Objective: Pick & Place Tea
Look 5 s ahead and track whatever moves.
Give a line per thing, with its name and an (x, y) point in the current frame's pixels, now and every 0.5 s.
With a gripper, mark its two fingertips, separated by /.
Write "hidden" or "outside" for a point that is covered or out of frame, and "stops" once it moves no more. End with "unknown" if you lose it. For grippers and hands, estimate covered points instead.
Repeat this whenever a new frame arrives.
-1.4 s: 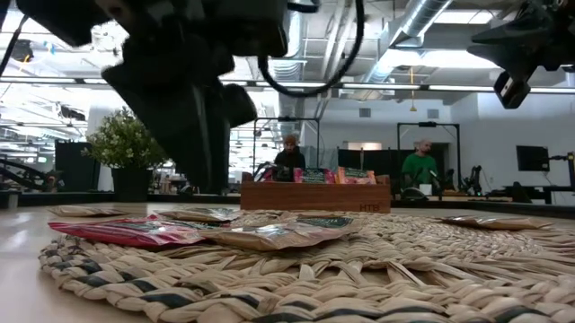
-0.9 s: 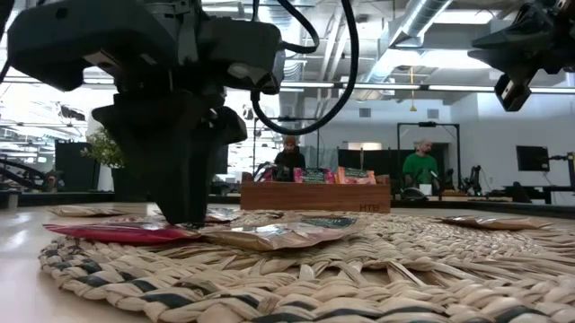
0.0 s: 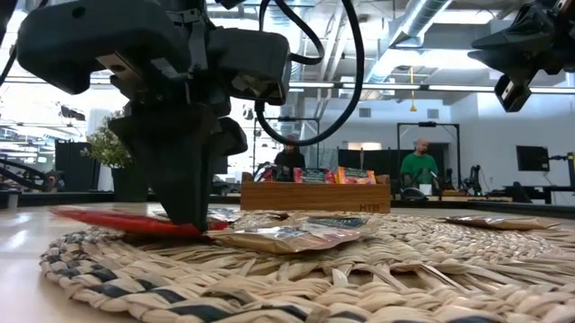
red tea packet: (137, 223) (162, 201) (187, 179) (219, 135) (271, 102) (305, 107) (317, 120) stops
tan tea packet: (291, 234) (305, 236) (318, 239) (323, 240) stops
robot's left gripper: (182, 240)/(178, 241) (197, 213)/(197, 213) (210, 155)/(210, 155) (229, 86)/(229, 86) (278, 55)/(278, 55) (302, 87)/(302, 87) (320, 96)/(320, 96) (318, 98)/(318, 98) (316, 99)/(316, 99) (318, 98)/(318, 98) (323, 96)/(323, 96)
robot's right gripper: (471, 49)/(468, 57) (471, 49)/(468, 57) (471, 49)/(468, 57) (472, 48)/(469, 56) (462, 48)/(458, 57) (438, 57)/(435, 66) (413, 80)/(411, 88) (366, 83)/(366, 89) (337, 93)/(337, 111) (324, 99)/(325, 114) (325, 106)/(325, 112)

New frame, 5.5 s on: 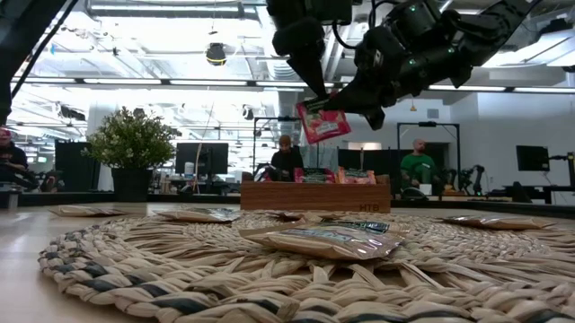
red tea packet: (323, 118) (324, 121) (328, 140) (318, 164) (308, 173) (305, 177) (306, 179) (305, 181) stops
robot's left gripper: (322, 96)/(322, 96) (318, 96)/(318, 97) (273, 91)/(274, 90) (237, 81)/(240, 78) (202, 76)/(203, 71) (181, 53)/(182, 46) (182, 56)/(183, 49) (182, 56)/(182, 48) (181, 55)/(181, 48) (179, 55)/(179, 47) (177, 76)/(177, 68)
robot's right gripper: (325, 108)/(325, 108) (326, 112)/(326, 112) (328, 127)/(328, 127) (318, 148)/(318, 149) (310, 159)/(310, 159) (306, 163)/(306, 163) (307, 166)/(307, 166) (307, 166)/(307, 166) (305, 165)/(311, 169) (326, 121)/(330, 128) (403, 107)/(402, 117)

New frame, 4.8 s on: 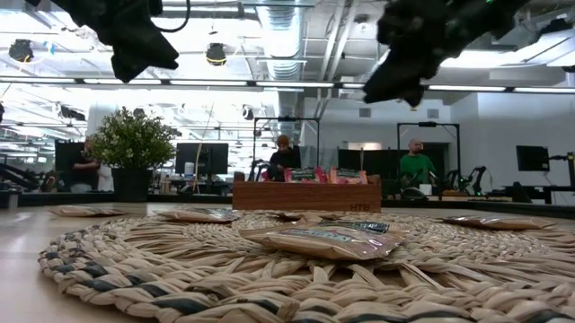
tan tea packet: (498, 223) (498, 223) (498, 223) (497, 218) (496, 213) (488, 192) (482, 169) (480, 198) (475, 211) (421, 176) (314, 103)
tan tea packet: (199, 215) (199, 215) (199, 215) (206, 215) (215, 214) (220, 210) (208, 207) (208, 212) stops
round woven placemat: (325, 266) (325, 266) (325, 266) (332, 263) (340, 260) (342, 251) (333, 245) (330, 255) stops
tan tea packet: (323, 240) (323, 240) (323, 240) (316, 237) (307, 234) (289, 223) (290, 215) (282, 226) (287, 230) stops
robot's left gripper: (178, 65)/(178, 57) (179, 95)/(180, 87) (183, 100)/(185, 93) (184, 99)/(185, 92) (184, 99)/(186, 92) (184, 99)/(186, 92) (182, 99)/(185, 91) (180, 98)/(183, 89) (180, 98)/(183, 89) (190, 88)/(192, 79) (208, 65)/(209, 54)
robot's right gripper: (361, 92)/(362, 101) (457, 125)/(448, 135) (507, 210)/(491, 211) (497, 220)/(483, 221) (498, 231)/(487, 231) (484, 212)/(484, 212) (478, 176)/(478, 176) (481, 212)/(478, 212) (477, 210)/(473, 209) (436, 156)/(436, 156) (342, 96)/(342, 96)

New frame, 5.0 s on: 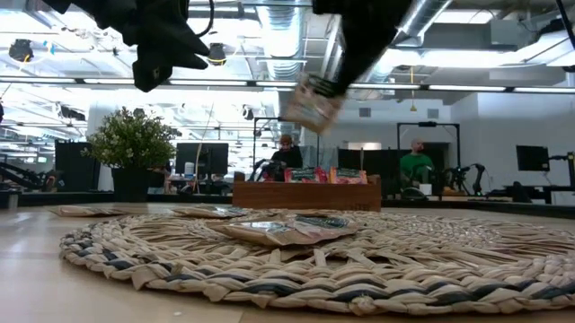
tan tea packet: (314, 103) (268, 64) (258, 56) (260, 58) (261, 60) (260, 72) (259, 83) (274, 107) (277, 142) (273, 159) (269, 171)
robot's left gripper: (208, 65)/(209, 54) (220, 50)/(221, 38) (249, 50)/(251, 24) (267, 55)/(272, 31) (272, 44)/(273, 38) (273, 40)/(273, 40) (268, 62)/(268, 62) (279, 81)/(279, 81) (282, 133)/(282, 133) (269, 144)/(269, 144) (273, 153)/(273, 153)
robot's right gripper: (342, 96)/(342, 96) (295, 61)/(295, 61) (287, 53)/(287, 53) (290, 55)/(290, 55) (291, 55)/(291, 55) (290, 54)/(290, 55) (350, 100)/(348, 104) (404, 111)/(402, 114) (436, 93)/(435, 98) (447, 98)/(445, 102) (442, 97)/(440, 102)

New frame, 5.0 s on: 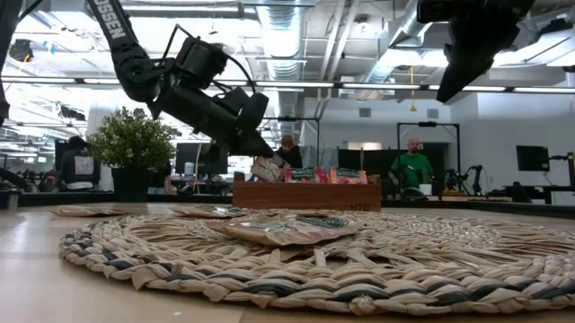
tan tea packet: (269, 171) (266, 175) (264, 178) (263, 180) stops
robot's left gripper: (273, 153)/(273, 153) (273, 155)/(273, 155) (271, 159)/(271, 159) (269, 160)/(272, 159) (267, 134)/(273, 129) (223, 127)/(225, 118) (218, 167)/(217, 162) (214, 185)/(212, 184) (221, 191)/(218, 188) (222, 203)/(219, 205) (218, 217)/(215, 220)
robot's right gripper: (442, 97)/(440, 102) (438, 95)/(437, 100) (435, 93)/(435, 98) (435, 93)/(434, 98) (435, 92)/(434, 98) (436, 92)/(434, 97) (420, 97)/(418, 102) (419, 123)/(417, 127) (416, 122)/(414, 126) (411, 117)/(409, 121) (410, 115)/(408, 119)

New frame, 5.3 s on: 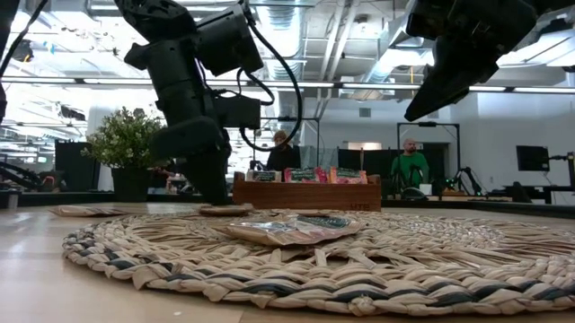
tan tea packet: (225, 210) (227, 202) (251, 134) (261, 137) (269, 145) (270, 152) (270, 154) (266, 158) (262, 162) stops
robot's left gripper: (225, 211)/(224, 212) (228, 199)/(228, 199) (247, 115)/(247, 115) (255, 116)/(255, 116) (265, 130)/(265, 130) (269, 135)/(269, 135) (266, 137)/(266, 137) (266, 138)/(266, 138) (259, 147)/(259, 147) stops
robot's right gripper: (410, 115)/(408, 119) (410, 115)/(408, 119) (407, 112)/(405, 116) (406, 112)/(404, 116) (388, 97)/(387, 101) (399, 76)/(399, 81) (408, 77)/(407, 83) (408, 94)/(409, 100) (413, 65)/(408, 73) (402, 65)/(398, 73) (405, 67)/(399, 76)

